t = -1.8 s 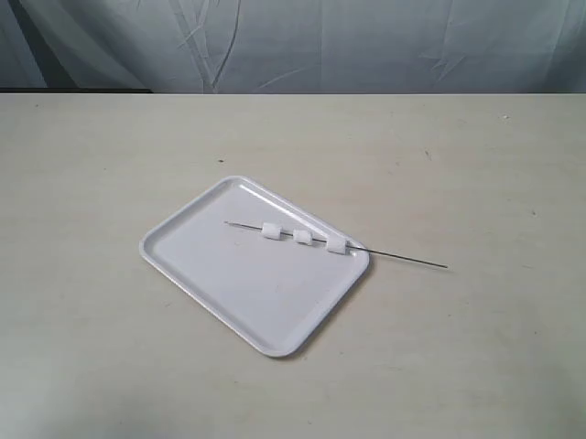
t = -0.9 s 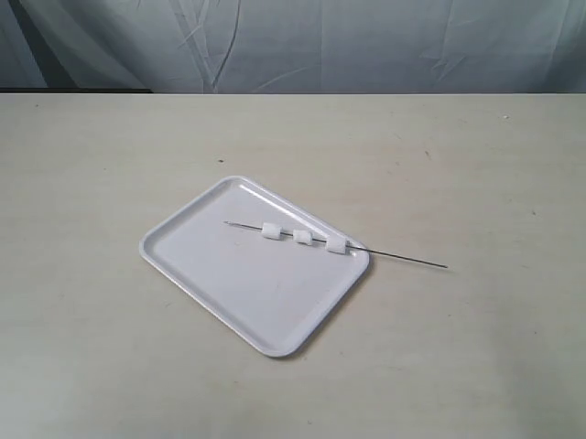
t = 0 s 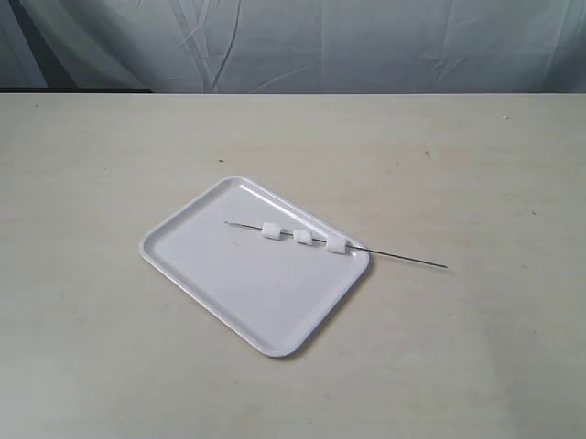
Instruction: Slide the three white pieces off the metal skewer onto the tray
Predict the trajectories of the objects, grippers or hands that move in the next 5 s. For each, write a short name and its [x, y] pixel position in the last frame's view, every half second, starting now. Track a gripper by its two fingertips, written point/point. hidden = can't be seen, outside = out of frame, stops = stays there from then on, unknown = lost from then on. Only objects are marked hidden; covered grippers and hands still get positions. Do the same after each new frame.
thin metal skewer: [336, 244] [336, 244] [336, 244] [336, 244] [336, 244] [336, 244] [336, 244] [335, 244] [333, 229] [331, 210] [329, 190]
white marshmallow piece: [271, 231] [271, 231] [271, 231] [271, 231] [271, 231] [271, 231] [271, 231] [272, 227] [268, 206] [263, 181] [258, 156]
white marshmallow piece: [303, 237] [303, 237] [303, 237] [303, 237] [303, 237] [303, 237] [303, 237] [302, 235] [299, 216] [296, 194] [292, 172]
white marshmallow piece: [336, 245] [336, 245] [336, 245] [336, 245] [336, 245] [336, 245] [336, 245] [334, 244] [331, 228] [329, 208] [326, 188]
robot's left gripper: outside outside outside outside [130, 172]/[130, 172] [142, 201]/[142, 201] [161, 238]/[161, 238] [168, 248]/[168, 248] [169, 247]/[170, 247] [169, 246]/[169, 246] [169, 211]/[183, 190]
robot's right gripper: outside outside outside outside [440, 218]/[440, 218] [426, 250]/[428, 240] [403, 265]/[407, 246] [405, 277]/[409, 259] [406, 271]/[410, 254] [410, 265]/[410, 264] [402, 233]/[402, 232]

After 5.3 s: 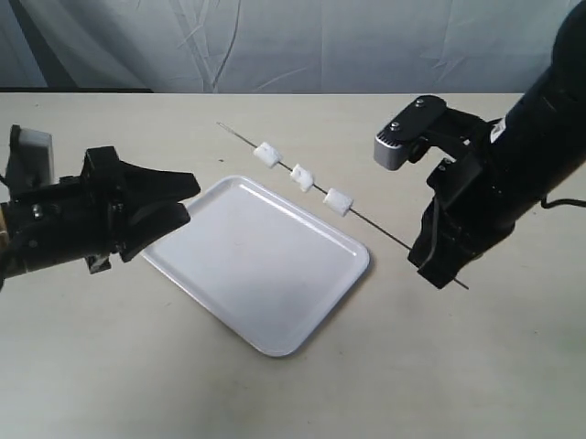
thin metal skewer: [342, 206] [358, 246] [353, 252] [353, 247] [365, 256] [376, 260] [380, 248] [376, 231] [369, 230] [365, 233] [372, 249]
white marshmallow piece: [267, 155] [280, 185] [277, 188] [281, 183] [263, 174] [241, 196] [232, 248] [243, 265] stops
white marshmallow piece: [302, 177] [312, 209] [307, 213] [309, 208] [317, 217] [326, 222] [334, 208] [336, 190] [330, 188] [325, 189] [292, 170]
white marshmallow piece: [338, 202] [347, 237] [341, 242] [343, 240] [352, 247] [361, 250] [367, 238] [365, 221] [358, 219] [355, 222] [360, 237]
robot's left gripper: [193, 212]/[204, 181] [273, 197]/[283, 162] [276, 203]/[286, 170] [291, 175]/[295, 162] [284, 180]/[289, 167] [228, 154]/[231, 141] [236, 254]/[252, 245] [295, 204]/[305, 185] [329, 192]/[340, 170] [330, 191]/[339, 170] [331, 181]/[335, 173]
robot's right gripper: [413, 265]/[414, 264] [424, 315]/[424, 314] [415, 321]/[416, 320] [415, 324]/[416, 323] [422, 326]/[423, 325] [446, 341]/[447, 340] [443, 326]/[444, 325] [432, 305]/[433, 304] [419, 305]/[420, 305] [413, 314]/[414, 313] [412, 317]/[413, 316]

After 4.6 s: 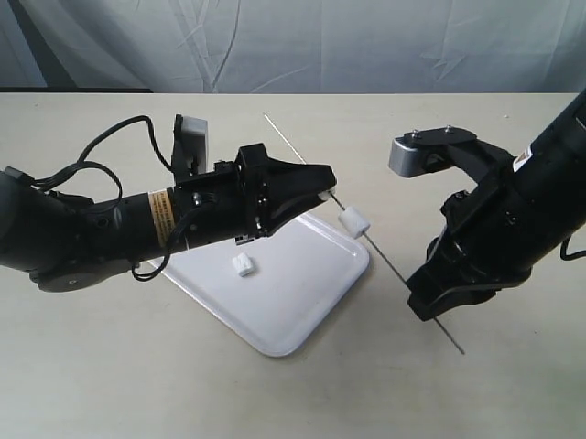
thin metal skewer: [364, 233] [374, 253] [384, 273] [382, 255] [375, 231] [363, 228] [351, 224] [346, 225] [353, 232] [361, 251] [369, 263]
white marshmallow piece: [324, 189] [284, 165] [244, 141] [228, 187] [221, 246] hidden hidden hidden [217, 243] stops
white marshmallow piece: [354, 222] [361, 241] [368, 259] [368, 242] [365, 219] [355, 217] [344, 215] [334, 207] [323, 191] [282, 163] [244, 153]
robot's left gripper: [330, 189]/[339, 172] [326, 176]/[329, 168] [249, 139]/[251, 132] [235, 232]/[242, 228] [226, 240]/[250, 228] [286, 215]/[298, 194] [346, 223]/[363, 198] [355, 204]/[361, 195] [342, 188]/[348, 178] [286, 148]/[290, 137] [245, 139]/[249, 128]
robot's right gripper: [412, 314]/[413, 314] [413, 319]/[414, 318] [441, 350]/[442, 349] [439, 339]/[440, 338] [422, 310]/[423, 309] [400, 305]/[401, 305] [392, 301]/[393, 300] [380, 298]/[381, 297] [388, 310]/[389, 309] [414, 332]/[415, 331] [424, 346]/[425, 345]

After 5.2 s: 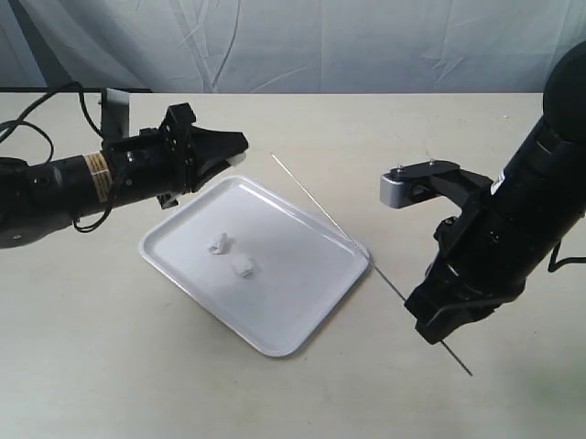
thin metal skewer: [372, 264] [342, 270] [275, 255] [276, 284] stops
white marshmallow piece: [234, 156] [230, 221] [229, 248] stops
robot's left gripper: [244, 152]/[249, 143] [229, 238]/[245, 233] [221, 232]/[249, 225] [190, 186]/[223, 186] [141, 172]/[179, 180] [38, 217]/[68, 270] [4, 247]/[38, 290] outside outside outside outside
robot's right gripper: [422, 341]/[423, 340] [372, 341]/[373, 341] [303, 317]/[304, 316] [296, 318]/[312, 315] [299, 335]/[314, 329] [395, 408]/[407, 379] [549, 401]/[559, 356] outside outside outside outside

